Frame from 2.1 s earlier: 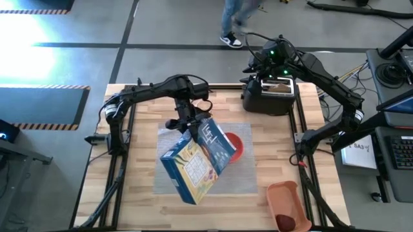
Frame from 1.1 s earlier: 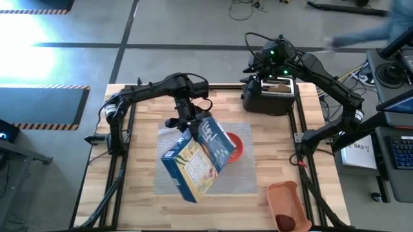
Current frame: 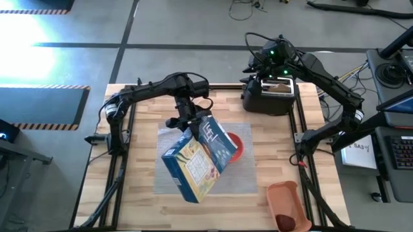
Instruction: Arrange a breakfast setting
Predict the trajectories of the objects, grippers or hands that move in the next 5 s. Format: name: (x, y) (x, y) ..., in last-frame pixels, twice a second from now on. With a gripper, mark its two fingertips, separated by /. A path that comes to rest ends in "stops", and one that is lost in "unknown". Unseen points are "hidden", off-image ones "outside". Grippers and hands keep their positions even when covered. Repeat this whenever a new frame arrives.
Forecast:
blue cereal box: (199, 158) (199, 158) (199, 157) (199, 157) (199, 157) (200, 157) (204, 155) (209, 153) (208, 155) (207, 157) (203, 158)
robot's left gripper: (193, 142)/(196, 141) (194, 141)/(197, 140) (194, 141)/(197, 140) (194, 141)/(197, 140) (193, 141)/(196, 140) (194, 141)/(197, 140) (195, 140)/(198, 139) (202, 138)/(205, 137) (202, 139)/(205, 138) (202, 143)/(205, 142) (193, 146)/(196, 145)

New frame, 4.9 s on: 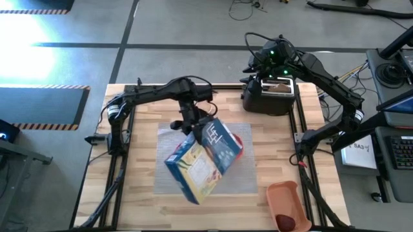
blue cereal box: (203, 159) (201, 154) (197, 148) (189, 144) (180, 136) (171, 125) (159, 113) (147, 102) (136, 92) stops
robot's left gripper: (197, 145)/(199, 145) (191, 144)/(193, 145) (186, 140)/(187, 142) (178, 137)/(178, 140) (168, 137)/(168, 140) (156, 133)/(156, 136) (143, 101)/(145, 103) (139, 99)/(142, 99) (137, 101)/(140, 101) (136, 102)/(139, 102) (135, 104)/(139, 104)

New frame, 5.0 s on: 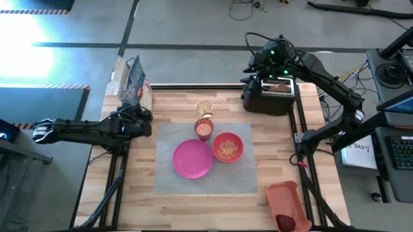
robot's left gripper: (135, 104)/(139, 104) (136, 108)/(143, 108) (135, 117)/(145, 117) (141, 123)/(150, 123) (163, 120)/(169, 125) (182, 127)/(185, 138) (184, 130)/(187, 141) (179, 129)/(182, 141) (177, 131)/(179, 143) (179, 135)/(179, 147) (180, 138)/(179, 150)
robot's right gripper: (241, 80)/(244, 72) (241, 80)/(244, 72) (241, 80)/(244, 72) (241, 80)/(244, 72) (241, 80)/(244, 72) (241, 80)/(244, 72) (241, 80)/(244, 72) (241, 79)/(243, 72) (242, 84)/(246, 79) (274, 85)/(280, 80) (276, 87)/(282, 82)

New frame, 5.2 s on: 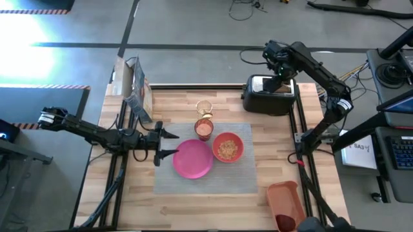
slice of brown toast: (278, 90) (278, 90) (278, 90) (278, 90) (278, 89) (276, 83) (263, 82) (236, 97) (216, 129) (201, 152) (197, 158)
robot's left gripper: (180, 138)/(179, 150) (180, 138)/(179, 150) (180, 138)/(179, 150) (180, 138)/(179, 150) (180, 138)/(179, 150) (180, 138)/(179, 150) (180, 138)/(179, 150) (180, 139)/(179, 150) (180, 141)/(179, 152) (180, 149)/(177, 159) (179, 155)/(174, 165)
robot's right gripper: (278, 85)/(284, 80) (278, 90)/(285, 85) (279, 89)/(284, 85) (279, 89)/(281, 88) (281, 89)/(282, 89) (282, 81)/(283, 80) (272, 80)/(272, 79) (246, 97)/(246, 96) (225, 126)/(225, 125) (209, 149)/(209, 148) (200, 153)/(200, 152)

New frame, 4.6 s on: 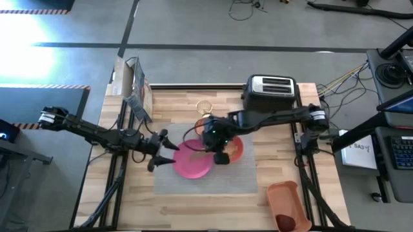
robot's left gripper: (180, 150)/(176, 161) (179, 155)/(174, 165) (179, 156)/(174, 166) (179, 156)/(174, 166) (179, 156)/(174, 166) (178, 155)/(173, 166) (178, 147)/(174, 158) (178, 141)/(174, 152) (175, 142)/(171, 154) (168, 142)/(163, 155) (164, 140)/(159, 153)
robot's right gripper: (206, 150)/(206, 149) (199, 154)/(198, 153) (198, 157)/(198, 156) (199, 158)/(198, 157) (197, 156)/(196, 150) (212, 149)/(211, 143) (246, 165)/(249, 159) (271, 179)/(277, 175) (277, 204)/(285, 198) (284, 231)/(291, 225) outside/(291, 225)

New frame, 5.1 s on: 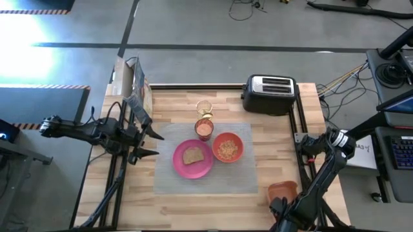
robot's right gripper: (285, 230)/(291, 223) (286, 219)/(292, 211) (286, 219)/(292, 211) (285, 220)/(292, 214) (284, 223)/(291, 216) (283, 223)/(293, 215) (281, 226)/(290, 215) (281, 223)/(288, 212) (286, 224)/(292, 214) (288, 228)/(294, 218) (273, 216)/(280, 208)

